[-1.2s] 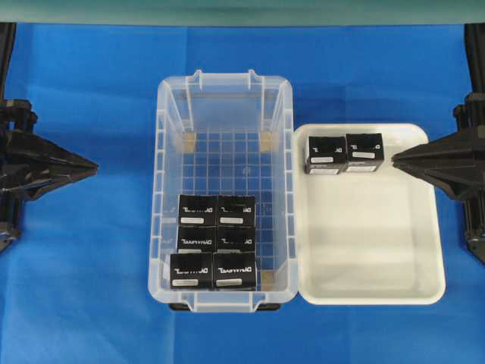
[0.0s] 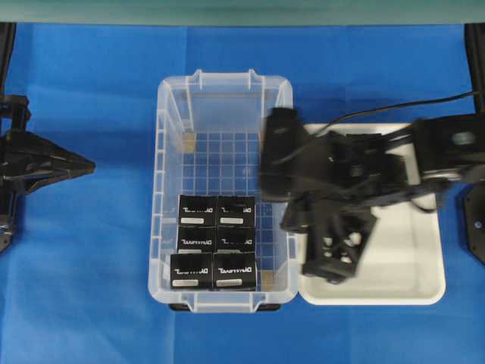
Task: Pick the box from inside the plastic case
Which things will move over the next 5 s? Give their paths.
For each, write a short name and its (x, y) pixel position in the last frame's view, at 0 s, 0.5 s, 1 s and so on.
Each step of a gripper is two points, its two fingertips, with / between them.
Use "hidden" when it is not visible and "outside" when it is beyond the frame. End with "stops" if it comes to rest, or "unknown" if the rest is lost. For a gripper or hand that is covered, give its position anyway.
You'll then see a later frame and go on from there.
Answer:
black Dynamixel box: (235, 271) (235, 271) (235, 271) (235, 271) (234, 270) (234, 261) (231, 226) (274, 168) (349, 172) (355, 189) (338, 193)
robot's left gripper: (80, 154)/(80, 154) (72, 154)/(72, 154) (67, 153)/(67, 153) (68, 156)/(68, 156) (69, 156)/(69, 156) (69, 156)/(69, 156) (69, 156)/(69, 156) (68, 155)/(68, 155) (67, 153)/(67, 153) stops
robot's right gripper: (285, 229)/(285, 228) (244, 264)/(244, 229) (235, 282)/(230, 230) (237, 298)/(230, 248) (233, 294)/(227, 243) (239, 284)/(234, 236) (226, 264)/(223, 230) (265, 187)/(261, 149) (360, 195)/(356, 159) (359, 217)/(357, 185) (329, 213)/(328, 183)

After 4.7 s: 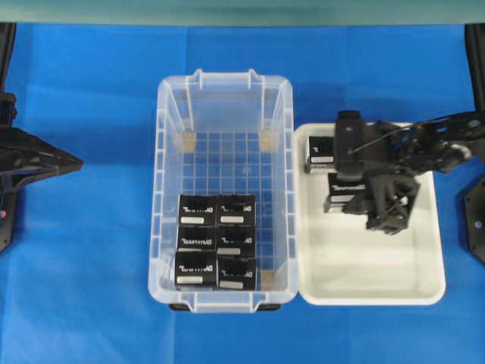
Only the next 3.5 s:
black Dynamixel box: (346, 193) (332, 192) (327, 192) (328, 196) stops
robot's right gripper: (344, 213)/(342, 182) (325, 212)/(324, 182) (323, 210)/(323, 181) (319, 214)/(319, 172) (311, 200)/(311, 154) (349, 174)/(349, 117) (402, 174)/(400, 112) (407, 175)/(406, 114)

